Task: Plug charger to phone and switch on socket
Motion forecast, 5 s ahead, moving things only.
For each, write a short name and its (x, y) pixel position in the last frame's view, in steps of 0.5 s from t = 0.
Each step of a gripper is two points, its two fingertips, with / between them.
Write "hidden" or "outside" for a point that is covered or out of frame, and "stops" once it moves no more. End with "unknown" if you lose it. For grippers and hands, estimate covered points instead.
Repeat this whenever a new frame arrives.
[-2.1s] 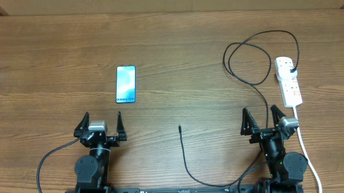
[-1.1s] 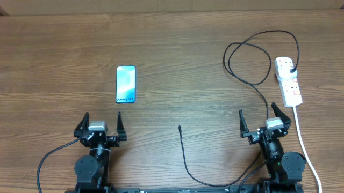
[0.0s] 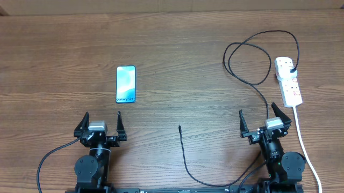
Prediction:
robot's left gripper: (89, 114)/(119, 113) (89, 114)/(119, 113) (89, 114)/(119, 113) (89, 114)/(119, 113) (89, 114)/(119, 113) (90, 114)/(119, 114) (83, 113)/(114, 112) (80, 100)/(113, 99) (79, 81)/(112, 82) (90, 73)/(120, 74) (100, 83)/(127, 83)

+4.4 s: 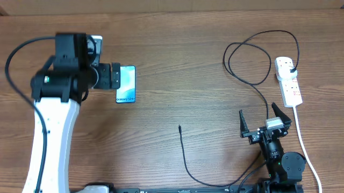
robot's left gripper: (86, 73)/(118, 74) (99, 83)/(127, 83) (105, 83)/(122, 83) (100, 83)/(128, 82) (115, 85)/(141, 85) (118, 90)/(143, 89) (115, 88)/(140, 86) (114, 87)/(139, 84) (112, 89)/(136, 85) (115, 89)/(139, 86) (116, 87)/(139, 84)

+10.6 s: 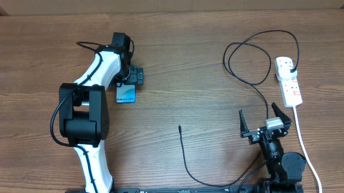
robot's left gripper: (116, 84)/(139, 83) (116, 90)/(139, 89) (116, 92)/(139, 92) (116, 92)/(139, 92) (113, 93)/(136, 93) (114, 91)/(137, 91) (115, 89)/(138, 88) (116, 82)/(139, 82) (116, 86)/(139, 86) (116, 85)/(139, 86) (116, 85)/(139, 83)

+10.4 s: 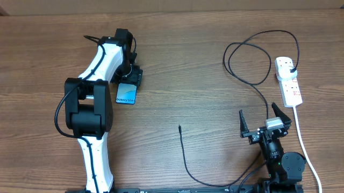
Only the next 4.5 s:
blue-screen smartphone: (127, 86) (129, 84) (133, 80) (143, 76) (159, 70) (169, 65) (173, 62) (176, 59) stops
robot's left gripper: (121, 84)/(138, 86) (122, 82)/(138, 84) (124, 77)/(141, 78) (131, 75)/(147, 75) (157, 71)/(169, 64) (168, 68)/(176, 54) (174, 65)/(177, 46) stops

